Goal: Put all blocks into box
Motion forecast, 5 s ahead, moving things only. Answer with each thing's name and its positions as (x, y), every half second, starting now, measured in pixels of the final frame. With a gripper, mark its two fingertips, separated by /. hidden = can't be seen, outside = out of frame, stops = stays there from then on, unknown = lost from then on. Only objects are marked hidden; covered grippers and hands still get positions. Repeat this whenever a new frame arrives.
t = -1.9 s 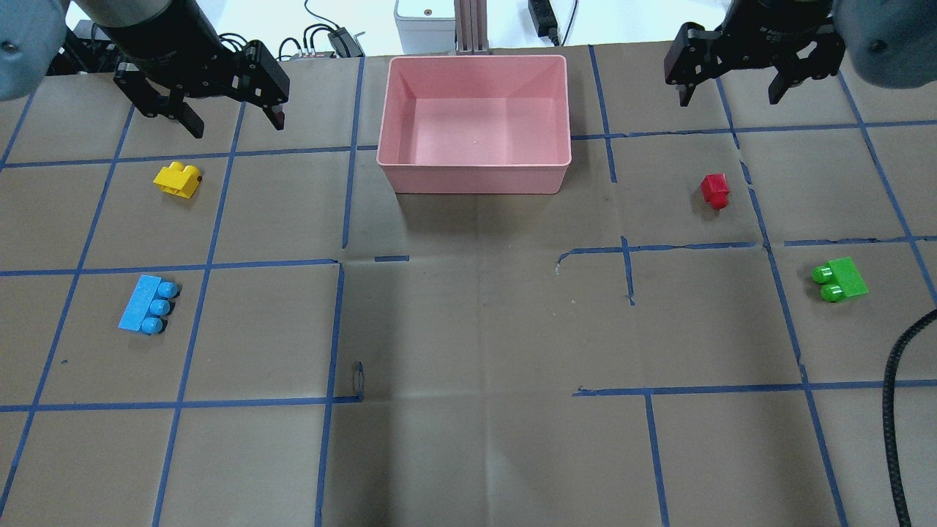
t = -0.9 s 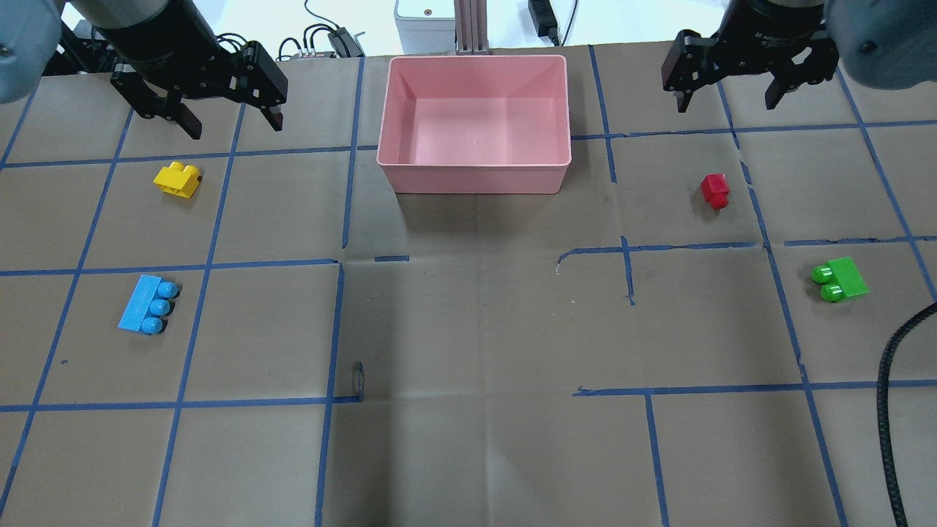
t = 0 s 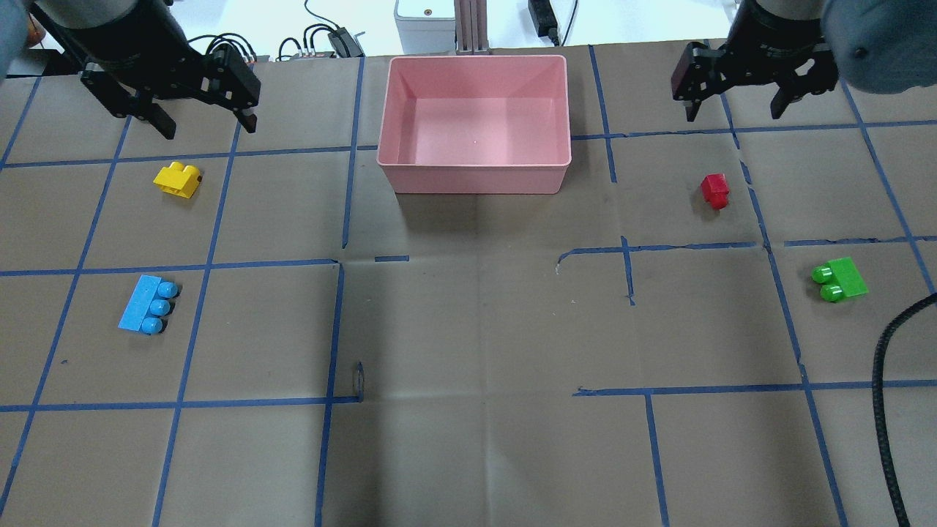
blue block: (148, 305) (148, 305) (148, 305) (148, 305) (148, 305) (147, 304) (145, 303) (143, 302) (133, 294) (73, 229) (110, 153)
green block: (839, 280) (839, 280) (839, 280) (839, 280) (840, 280) (822, 267) (729, 199) (637, 130) (553, 67) (536, 58) (537, 113)
robot's left gripper: (115, 137)/(188, 132) (18, 183)/(83, 186) outside/(49, 242) (31, 259)/(81, 264) (85, 285)/(132, 290) (128, 288)/(171, 295) (140, 295)/(182, 302) (149, 299)/(176, 304) (130, 284)/(159, 289) (67, 221)/(101, 223) (102, 147)/(138, 143)
robot's right gripper: (752, 124)/(828, 119) (824, 179)/(891, 172) (818, 241)/(876, 237) (807, 275)/(860, 274) (812, 282)/(861, 281) (821, 281)/(857, 280) (829, 225)/(867, 223) (669, 120)/(705, 115) (528, 69)/(559, 62) (514, 49)/(551, 36) (546, 38)/(594, 18)

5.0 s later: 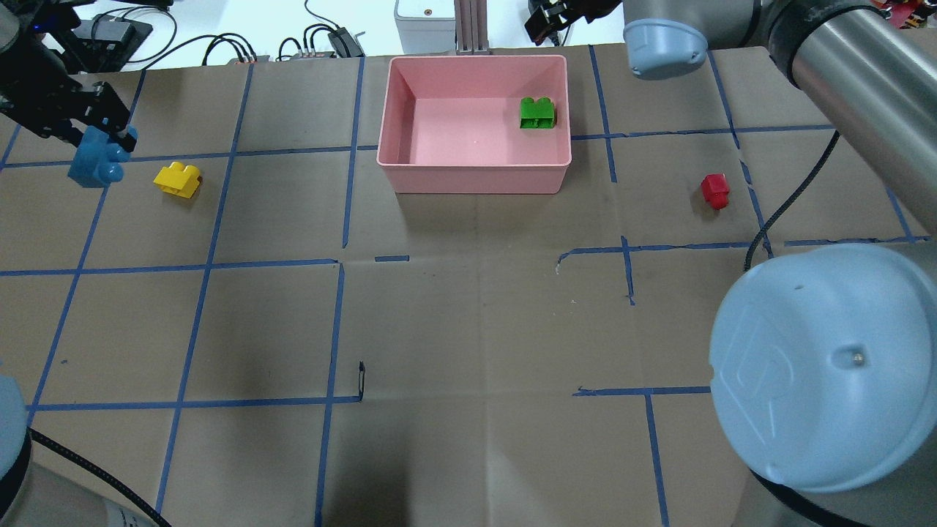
blue block: (101, 155) (250, 123) (398, 91) (435, 123) (441, 139) stops
red block: (714, 190) (714, 190) (714, 190) (714, 190) (714, 190) (714, 190) (719, 181) (708, 136) (640, 95) (552, 78) (487, 75)
robot's left gripper: (96, 151)/(132, 147) (233, 90)/(268, 80) (384, 87)/(416, 77) (416, 104)/(453, 90) (367, 65)/(417, 46) (224, 53)/(280, 38) (110, 78)/(163, 71) (90, 106)/(143, 86) (81, 137)/(122, 100) (103, 165)/(132, 126) (145, 183)/(169, 145)
robot's right gripper: (541, 38)/(589, 18) (647, 62)/(703, 43) (716, 119)/(774, 110) (704, 140)/(754, 135) (691, 170)/(736, 166) (693, 188)/(725, 185) (702, 186)/(721, 184) (693, 133)/(713, 131) (600, 84)/(620, 80) (494, 71)/(512, 65) (470, 57)/(493, 50)

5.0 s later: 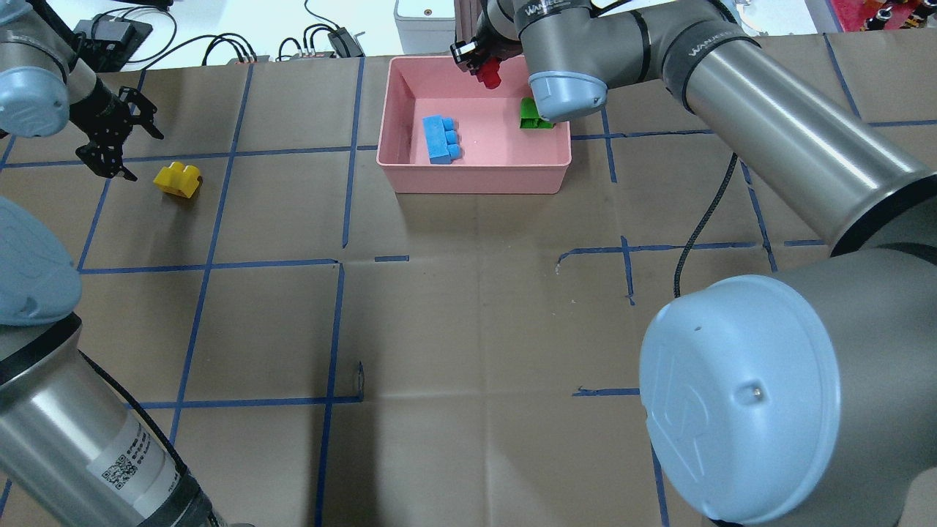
yellow block: (177, 180) (177, 180) (176, 179) (176, 179) (174, 177) (178, 164) (159, 120) (194, 81) (298, 68) (388, 89) (444, 125)
red block: (488, 72) (485, 130) stops
robot's left gripper: (144, 182)/(167, 144) (162, 198)/(184, 160) (171, 197)/(190, 162) (176, 191)/(187, 170) (182, 177)/(185, 170) (188, 166)/(191, 161) (167, 126)/(170, 120) (188, 86)/(193, 80) (321, 76)/(327, 72) (400, 91)/(407, 88) (422, 104)/(439, 100)
robot's right gripper: (470, 59)/(492, 52) (462, 58)/(512, 41) (502, 69)/(556, 51) (552, 90)/(622, 74) (601, 151)/(680, 139) (651, 187)/(730, 183) (656, 177)/(735, 173) (656, 165)/(736, 161) stops

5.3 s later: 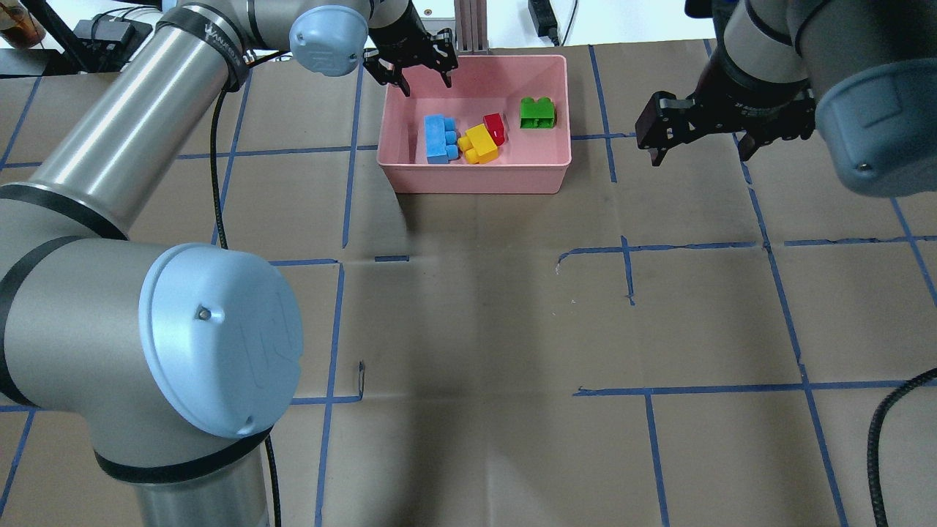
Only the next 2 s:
robot's left gripper: (409, 90)/(443, 83) (329, 46)/(383, 34) (213, 49)/(275, 35) (231, 88)/(299, 81) (254, 111)/(326, 109)

